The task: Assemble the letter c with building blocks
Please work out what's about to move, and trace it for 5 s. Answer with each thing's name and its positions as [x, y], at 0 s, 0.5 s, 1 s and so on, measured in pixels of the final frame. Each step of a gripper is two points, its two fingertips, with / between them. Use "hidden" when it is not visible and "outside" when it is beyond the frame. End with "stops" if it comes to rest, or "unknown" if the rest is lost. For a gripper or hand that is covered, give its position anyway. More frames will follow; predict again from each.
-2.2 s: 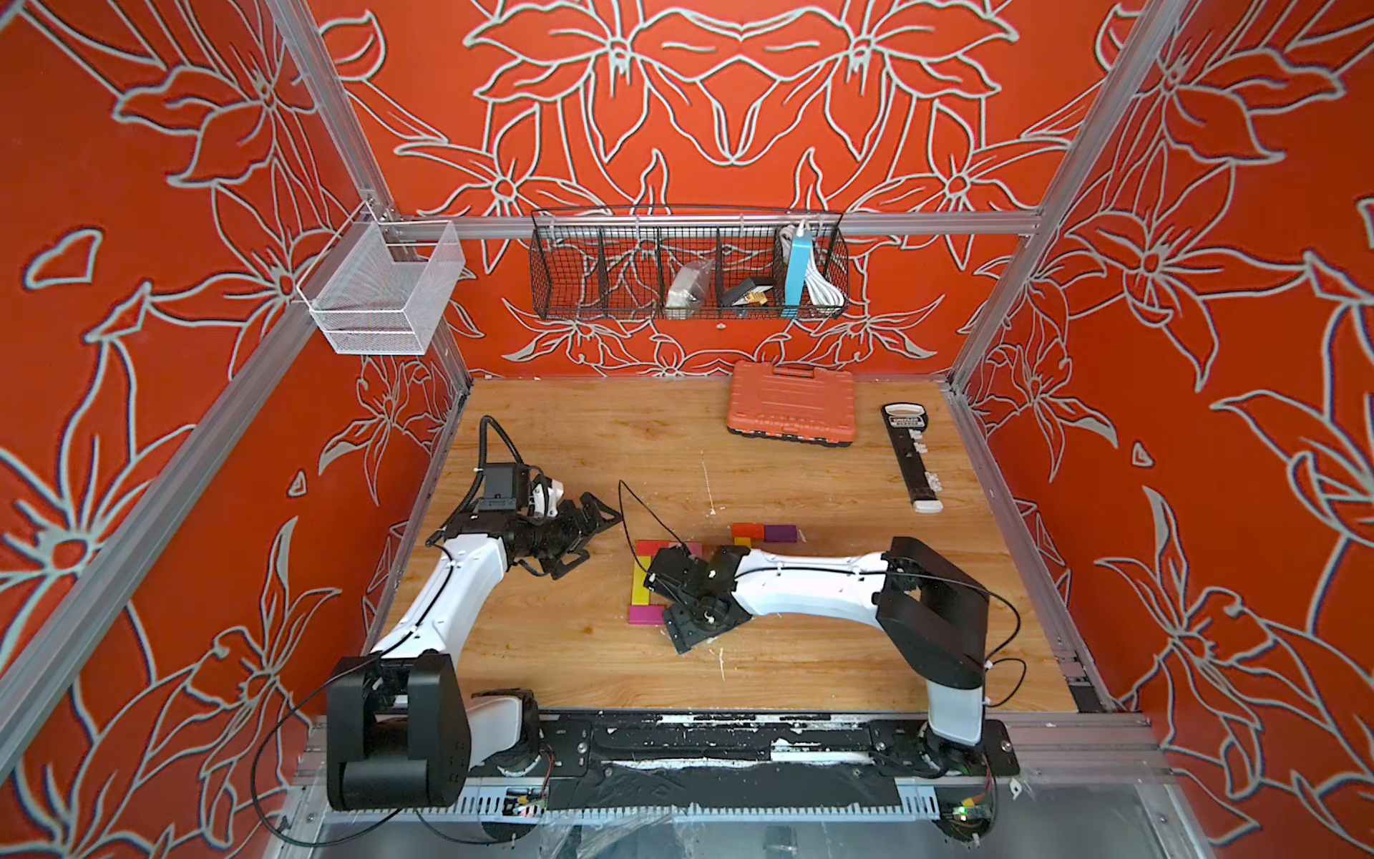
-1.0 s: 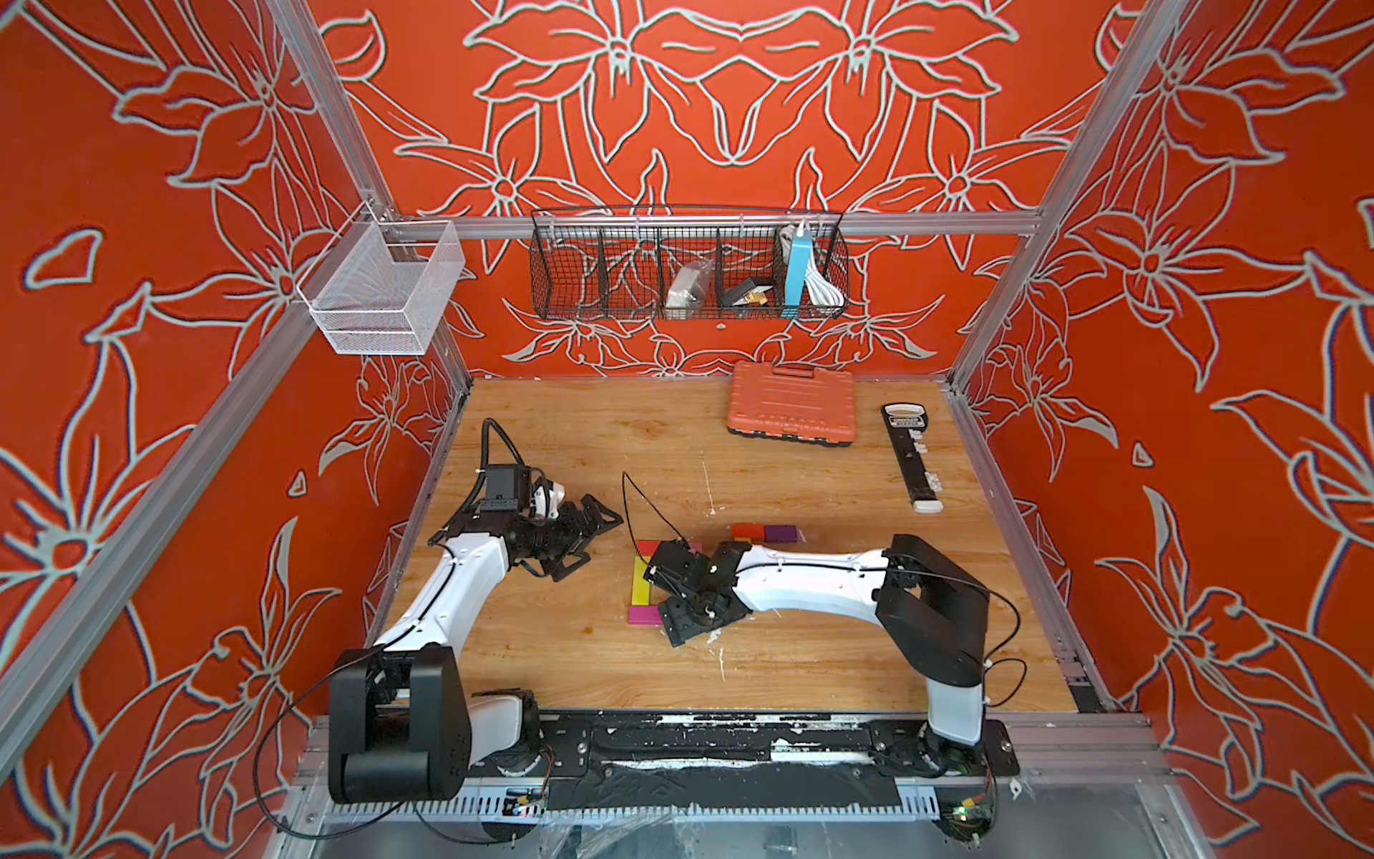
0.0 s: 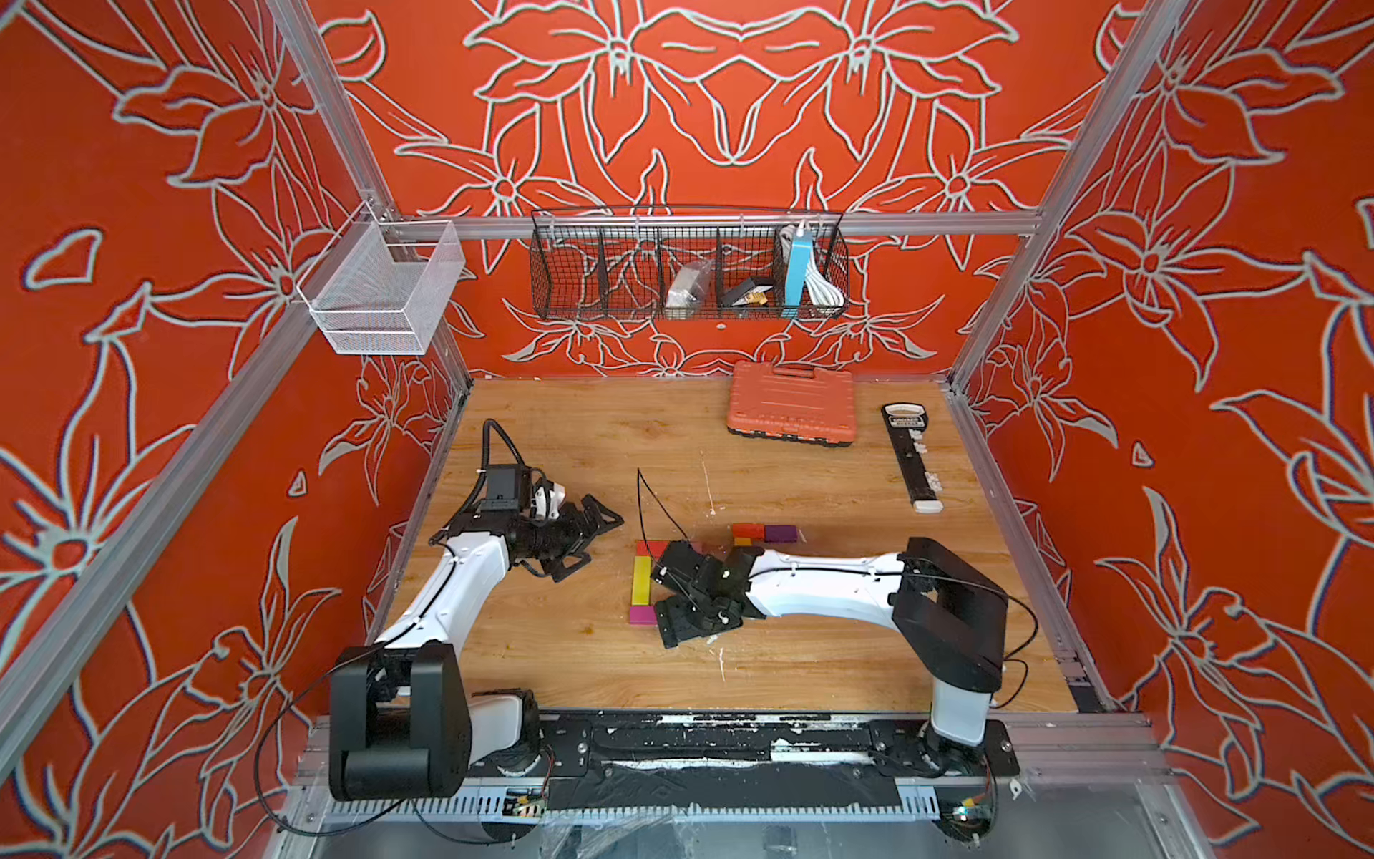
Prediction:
robot's left gripper: [592, 556]/[622, 521] [592, 556]/[622, 521] [592, 556]/[622, 521] [592, 557]/[622, 521] [592, 557]/[622, 522] [592, 557]/[622, 522] [592, 557]/[622, 522] [589, 537]/[620, 504] [531, 499]/[583, 487] [526, 518]/[578, 513] [538, 514]/[587, 512]
robot's right gripper: [662, 633]/[707, 620] [659, 633]/[703, 621] [658, 633]/[702, 622] [659, 631]/[703, 620] [659, 630]/[703, 620] [659, 629]/[703, 619] [658, 629]/[702, 619] [713, 563]/[764, 561] [912, 500]/[974, 525] [927, 508]/[985, 526] [891, 504]/[943, 509]

